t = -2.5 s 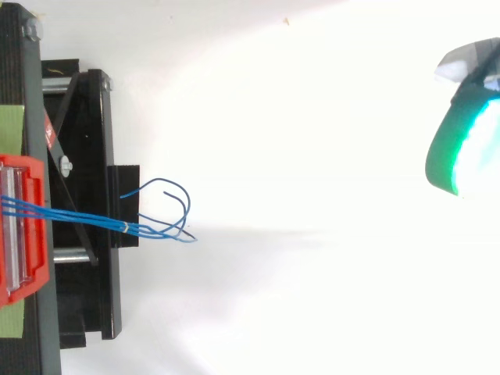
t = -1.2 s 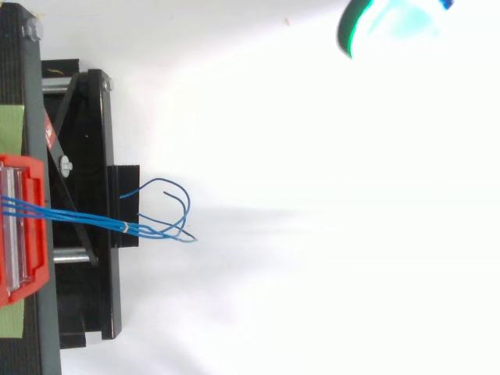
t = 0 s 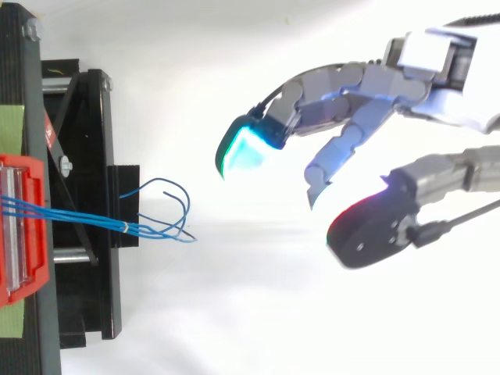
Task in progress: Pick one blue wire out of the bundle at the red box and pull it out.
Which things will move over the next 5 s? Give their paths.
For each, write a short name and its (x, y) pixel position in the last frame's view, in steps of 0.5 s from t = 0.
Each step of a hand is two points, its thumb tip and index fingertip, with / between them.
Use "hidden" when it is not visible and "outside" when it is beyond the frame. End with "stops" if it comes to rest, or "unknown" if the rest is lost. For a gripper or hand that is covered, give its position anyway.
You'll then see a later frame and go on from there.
blue wire bundle: (116, 221) (106, 224) (97, 227) (92, 230) (99, 226) (106, 224) (103, 234) (107, 218) stops
robot hand: (322, 230)/(233, 175) (271, 254)/(198, 203) (219, 277)/(163, 230) (187, 290)/(141, 246) (184, 281)/(135, 237) (179, 281)/(124, 232) (170, 307)/(110, 249) (155, 292)/(98, 245) (148, 281)/(95, 241) (145, 272)/(93, 235) (141, 262)/(92, 230)

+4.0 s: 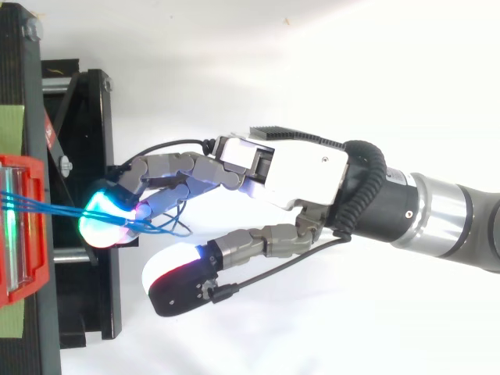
blue wire bundle: (109, 216) (109, 217) (109, 218) (109, 219) (109, 223) (111, 226) (114, 232) (119, 235) (125, 234) (127, 229) (129, 227)
robot hand: (148, 281)/(95, 241) (145, 272)/(93, 235) (141, 262)/(92, 230) (138, 254)/(91, 227) (138, 253)/(91, 234) (141, 265)/(96, 240) (144, 275)/(105, 250) (144, 276)/(115, 257) (142, 267)/(119, 254) (141, 257)/(122, 249) (132, 255)/(111, 247)

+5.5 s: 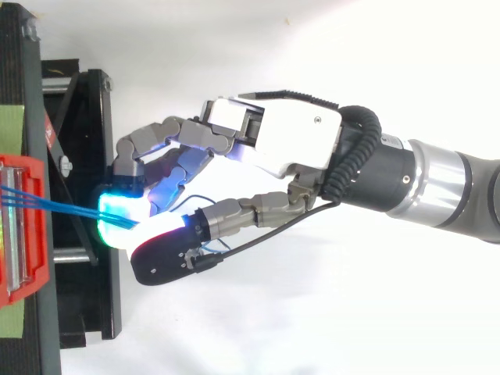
blue wire bundle: (130, 222) (131, 222) (133, 218) (138, 208) (142, 201) stops
robot hand: (132, 248)/(116, 243) (129, 247)/(115, 243) (129, 242)/(117, 239) (132, 234)/(122, 228) (134, 229)/(125, 220) (134, 225)/(127, 218) (134, 220)/(128, 216) (133, 217)/(128, 216) (133, 218)/(128, 216) (138, 223)/(125, 211) (141, 228)/(124, 210)

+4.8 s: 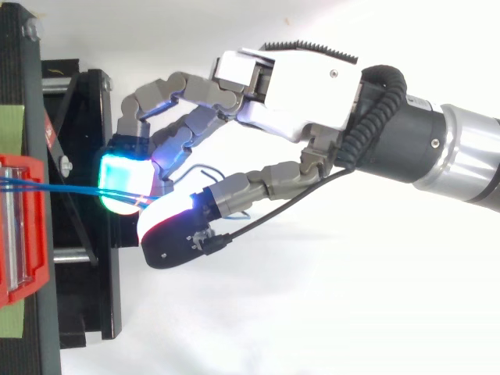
blue wire bundle: (140, 198) (143, 196) (145, 196) (144, 197) (142, 196) (141, 197) (137, 198) (137, 198) (137, 200) (139, 209) (142, 215)
robot hand: (144, 232)/(120, 209) (138, 221)/(130, 212) (135, 216)/(135, 213) (136, 217)/(136, 213) (136, 216)/(135, 212) (137, 218)/(132, 210) (139, 221)/(128, 208) (139, 220)/(127, 206) (140, 218)/(129, 207) (150, 227)/(142, 220) (160, 235)/(154, 231)

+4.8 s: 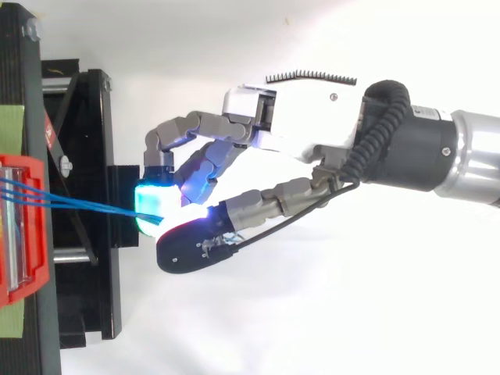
blue wire bundle: (140, 215) (145, 215) (149, 214) (154, 213) (157, 207) (154, 204) (150, 200) (152, 203) (151, 203) (151, 207) (151, 208)
robot hand: (159, 235)/(155, 232) (160, 236)/(153, 230) (160, 237)/(151, 229) (161, 236)/(149, 226) (159, 227)/(147, 218) (155, 218)/(146, 216) (152, 209)/(146, 214) (157, 213)/(152, 216) (154, 173)/(155, 215) (155, 217)/(154, 221) (161, 231)/(156, 222)

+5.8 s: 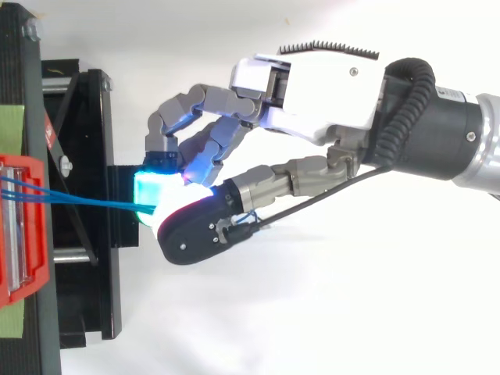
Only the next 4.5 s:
robot hand: (158, 227)/(156, 223) (164, 241)/(156, 227) (166, 248)/(155, 230) (163, 243)/(153, 229) (163, 238)/(154, 223) (170, 259)/(155, 221) (173, 263)/(158, 227) (169, 256)/(162, 231) (162, 244)/(164, 231) (164, 247)/(163, 231)

